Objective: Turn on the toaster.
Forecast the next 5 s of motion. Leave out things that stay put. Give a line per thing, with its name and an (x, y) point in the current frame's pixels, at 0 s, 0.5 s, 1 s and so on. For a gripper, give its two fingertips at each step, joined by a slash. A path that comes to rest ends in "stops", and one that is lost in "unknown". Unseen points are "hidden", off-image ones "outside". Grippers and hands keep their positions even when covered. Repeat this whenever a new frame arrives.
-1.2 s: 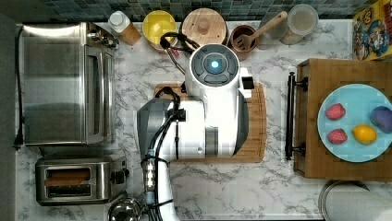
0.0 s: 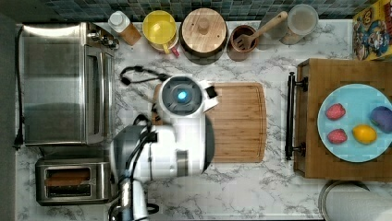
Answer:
gripper: (179, 118)/(173, 116) (147, 141)/(141, 141) (130, 154)/(124, 154) (122, 176)/(117, 176) (122, 183)/(117, 184) (120, 175)/(115, 176) (123, 172)/(117, 173) (126, 169)/(121, 170) stops

